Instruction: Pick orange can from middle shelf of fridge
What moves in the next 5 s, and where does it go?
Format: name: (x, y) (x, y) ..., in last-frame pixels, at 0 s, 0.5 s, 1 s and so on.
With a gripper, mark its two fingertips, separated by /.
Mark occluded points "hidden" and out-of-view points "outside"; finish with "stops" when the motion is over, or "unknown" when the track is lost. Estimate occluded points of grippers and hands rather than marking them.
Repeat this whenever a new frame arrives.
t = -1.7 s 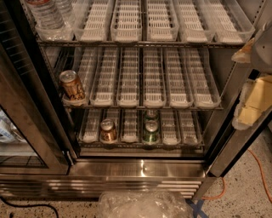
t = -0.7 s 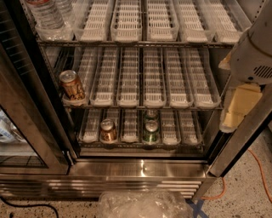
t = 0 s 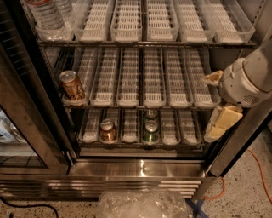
robot gripper: (207, 139)/(203, 79) (199, 140)/(197, 78) (191, 140)/(191, 76) (178, 140)/(184, 75) (154, 133)/(174, 72) (131, 122)/(162, 66) (110, 106)/(147, 56) (94, 109)/(128, 64) (90, 112)/(127, 68) (79, 118)/(120, 76) (70, 122)/(113, 82)

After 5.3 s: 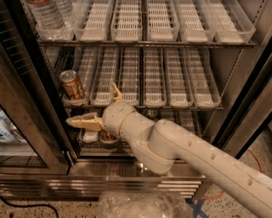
robot gripper: (68, 121)/(112, 83) (69, 120)/(114, 85) (65, 122)/(111, 87) (58, 124)/(105, 89) (48, 123)/(98, 86) (48, 122)/(99, 87) (48, 122)/(99, 87) (58, 110)/(87, 91) (60, 108)/(84, 91) (57, 110)/(86, 91) (55, 112)/(88, 90)

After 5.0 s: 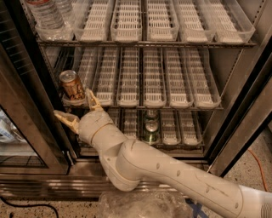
robot gripper: (55, 112)/(88, 90) (57, 108)/(88, 89) (58, 104)/(89, 85) (60, 100)/(90, 82) (61, 96)/(91, 79) (61, 93)/(91, 77) (59, 90)/(89, 76) (57, 87)/(83, 72) (55, 83)/(80, 68) (55, 83)/(78, 69) (56, 83)/(76, 70)

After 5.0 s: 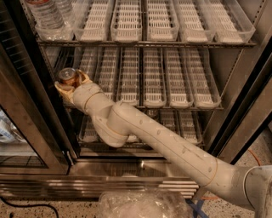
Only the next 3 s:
orange can: (71, 83) (71, 79) (72, 76) (80, 77) (94, 81) (87, 79) (60, 77)
robot gripper: (56, 83)/(76, 70) (54, 79)/(76, 65) (55, 75)/(77, 61) (63, 77)/(85, 62) (78, 81)/(100, 65) (69, 77)/(93, 60) (38, 79)/(63, 55)

